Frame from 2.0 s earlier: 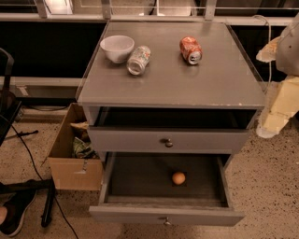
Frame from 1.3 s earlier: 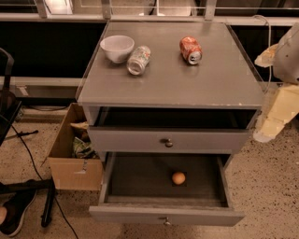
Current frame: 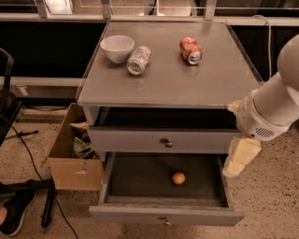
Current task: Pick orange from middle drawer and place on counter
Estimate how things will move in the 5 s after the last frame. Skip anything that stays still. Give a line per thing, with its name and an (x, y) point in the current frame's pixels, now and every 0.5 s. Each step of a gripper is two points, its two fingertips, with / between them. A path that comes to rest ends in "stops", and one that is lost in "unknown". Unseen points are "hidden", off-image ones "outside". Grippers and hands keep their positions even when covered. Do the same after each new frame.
robot gripper with beige fingers: (228, 175)/(228, 108) (224, 183)/(226, 120) (215, 194)/(220, 135) (207, 201)/(214, 145) (200, 205)/(208, 151) (195, 206)/(202, 155) (186, 206)/(193, 161) (179, 199)/(185, 169) (178, 201)/(185, 168) (178, 204)/(187, 164) (175, 196)/(183, 169)

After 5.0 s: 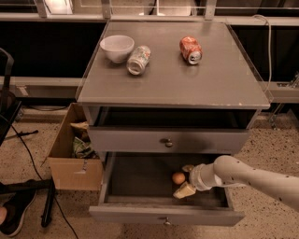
orange: (178, 178) (178, 178) (178, 178) (178, 178) (178, 178) (178, 178) (178, 179) (179, 177) (179, 174) (179, 171) (180, 168)
robot gripper with beige fingers: (175, 196)/(183, 169) (174, 196)/(184, 166) (173, 194)/(184, 165) (171, 190)/(181, 165) (170, 186)/(178, 169) (171, 185)/(177, 170) (171, 184)/(176, 171) (171, 182)/(176, 168) (171, 181)/(176, 165) (171, 178)/(176, 162) (171, 175)/(176, 159)

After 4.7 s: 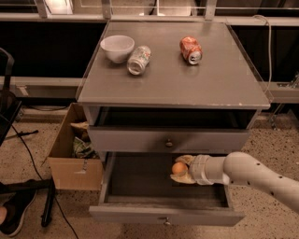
orange: (179, 169) (180, 168) (185, 160) (189, 150) (191, 141) (192, 130) (191, 109) (188, 91) (182, 82) (176, 76) (174, 75)
robot gripper with beige fingers: (171, 176)/(176, 161) (172, 174)/(177, 158) (175, 167)/(180, 150) (179, 158)/(184, 140) (181, 150)/(185, 132) (181, 139)/(186, 120) (180, 118)/(185, 100) (178, 98)/(183, 82) (171, 89)/(178, 74) (166, 82)/(173, 68) (164, 80)/(171, 67)

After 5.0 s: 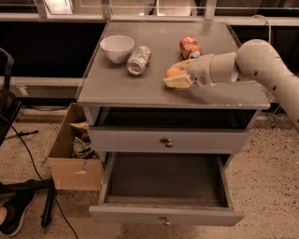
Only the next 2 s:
robot gripper with beige fingers: (164, 80)/(171, 67) (164, 80)/(171, 67) (164, 80)/(171, 67) (164, 84)/(175, 65) (162, 92)/(185, 57)

